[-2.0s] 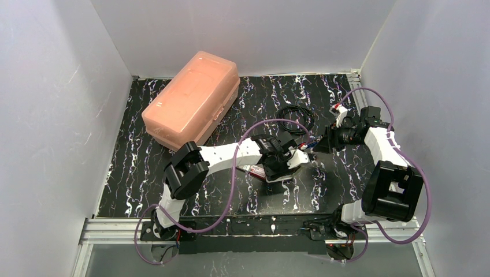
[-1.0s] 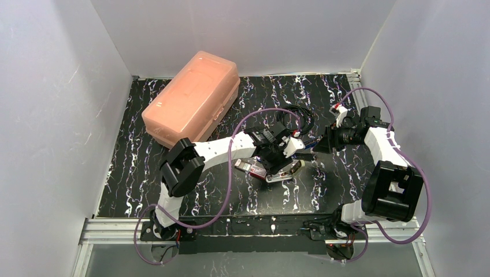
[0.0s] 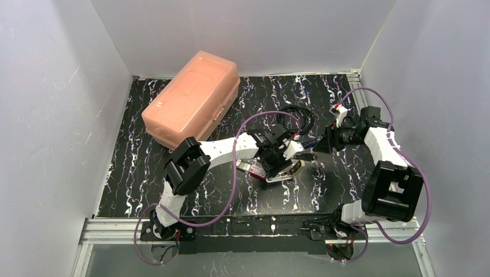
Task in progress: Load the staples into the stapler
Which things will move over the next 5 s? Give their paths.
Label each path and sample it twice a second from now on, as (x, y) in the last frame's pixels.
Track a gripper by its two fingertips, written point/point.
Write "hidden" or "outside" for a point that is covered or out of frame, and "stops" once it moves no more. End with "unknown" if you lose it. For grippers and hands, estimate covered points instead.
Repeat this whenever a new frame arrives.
robot's left gripper: (271, 168)/(275, 176) (271, 167)/(275, 175) (270, 152)/(275, 163) (258, 144)/(269, 164) (258, 150)/(268, 170) (257, 154)/(264, 174) (258, 154)/(264, 174) (257, 157)/(262, 177) (258, 153)/(263, 174) (257, 153)/(261, 174) (254, 155)/(257, 177)
robot's right gripper: (313, 148)/(320, 145) (313, 148)/(320, 145) (316, 145)/(323, 141) (316, 144)/(324, 140) (316, 144)/(324, 139) (316, 146)/(324, 140) (316, 154)/(322, 146) (317, 157)/(322, 147) (320, 158)/(326, 148) stops

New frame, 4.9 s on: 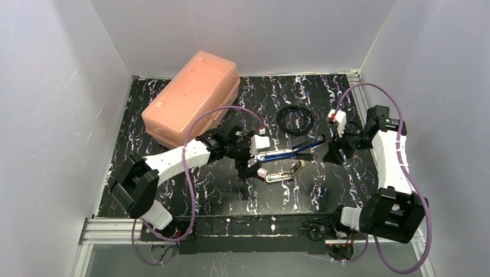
robot's left gripper: (255, 155)/(258, 176) (253, 154)/(257, 175) (254, 155)/(259, 174) (258, 165)/(260, 179) (266, 167)/(268, 179) (269, 170)/(270, 179) (271, 172)/(272, 178) (271, 175)/(271, 177) (271, 176)/(271, 177) (270, 174)/(270, 177) (263, 170)/(264, 179)
robot's right gripper: (323, 159)/(329, 148) (322, 158)/(329, 146) (321, 160)/(326, 147) (309, 176)/(310, 162) (299, 170)/(300, 159) (297, 171)/(297, 163) (296, 171)/(296, 164) (292, 170)/(293, 164) (284, 169)/(285, 163) (277, 171)/(277, 164) (272, 173)/(272, 166)

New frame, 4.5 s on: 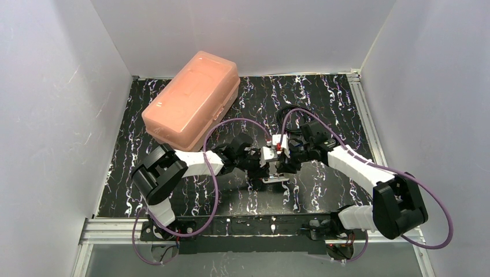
small beige stapler: (276, 176) (277, 177) (278, 177) (279, 178) (274, 168) (269, 158) (264, 149) (261, 159) (262, 161) (263, 161) (266, 160)
robot's left gripper: (269, 173)/(270, 177) (262, 169)/(264, 179) (260, 167)/(261, 178) (259, 165)/(261, 176) (256, 163)/(258, 174) (257, 151)/(260, 161) (255, 139)/(255, 156) (257, 144)/(249, 167) (262, 145)/(252, 166) (258, 153)/(254, 162) (253, 142)/(246, 167)
robot's right gripper: (277, 171)/(277, 164) (272, 173)/(272, 167) (276, 177)/(276, 171) (281, 184)/(283, 170) (290, 183)/(292, 171) (287, 177)/(288, 171) (270, 160)/(271, 155) (267, 170)/(267, 166) (264, 170)/(264, 167) (265, 171)/(265, 167) (270, 170)/(270, 166)

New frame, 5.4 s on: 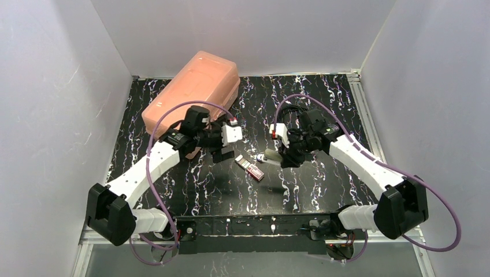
small beige stapler: (273, 158) (263, 135) (262, 135) (261, 135) (261, 135) hidden hidden hidden hidden hidden hidden
blue stapler: (290, 152) (290, 152) (290, 152) (290, 152) (290, 152) (290, 152) (290, 152) (290, 152) (286, 151) (282, 150) (277, 152)
robot's left gripper: (231, 131)/(234, 156) (225, 129)/(232, 152) (225, 133)/(232, 155) (225, 132)/(232, 155) (233, 135)/(239, 154) (254, 145)/(258, 162) (260, 149)/(264, 162) (261, 151)/(264, 160) (262, 155)/(263, 157) stops
robot's right gripper: (281, 166)/(282, 160) (271, 141)/(271, 135) (266, 139)/(265, 134) (269, 144)/(267, 130) (284, 123)/(290, 108) (323, 133)/(334, 122) (324, 148)/(329, 134) (320, 148)/(322, 138) (317, 145)/(318, 139) (302, 139)/(303, 132) (284, 141)/(286, 135)

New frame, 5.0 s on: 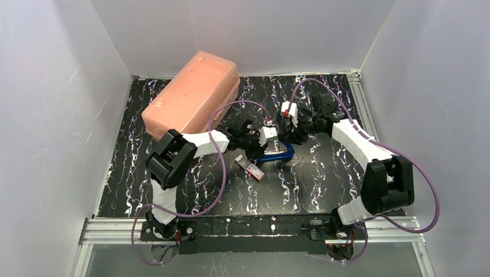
robot's left gripper: (264, 154)/(264, 157) (264, 154)/(264, 157) (263, 154)/(263, 157) (263, 155)/(264, 160) (258, 149)/(262, 163) (254, 149)/(258, 164) (247, 131)/(253, 149) (254, 132)/(252, 157) (258, 133)/(251, 157) (258, 134)/(249, 154) (255, 140)/(251, 151)
robot's right gripper: (284, 141)/(285, 135) (277, 146)/(278, 141) (276, 150)/(278, 143) (277, 158)/(279, 150) (280, 159)/(281, 152) (280, 157)/(281, 152) (282, 158)/(283, 154) (274, 154)/(275, 151) (269, 155)/(269, 153) stops

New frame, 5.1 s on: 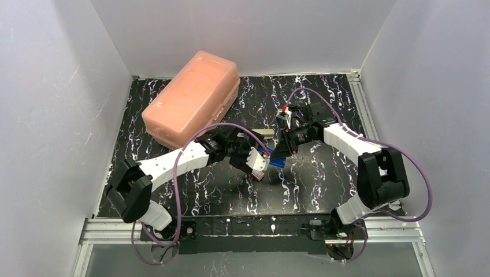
blue stapler: (270, 156) (281, 150) stops
robot's left gripper: (255, 137)/(248, 159) (237, 127)/(238, 151) (230, 129)/(235, 152) (228, 129)/(235, 152) (223, 127)/(233, 149) (203, 112)/(222, 130) (169, 106)/(196, 113) (153, 111)/(181, 115) (154, 117)/(182, 124) stops
robot's right gripper: (270, 157)/(271, 155) (287, 153)/(288, 149) (290, 157)/(291, 153) (289, 157)/(289, 152) (292, 161)/(292, 144) (295, 127)/(308, 111) (302, 103)/(323, 93) (313, 100)/(337, 93) (317, 101)/(341, 94) stops

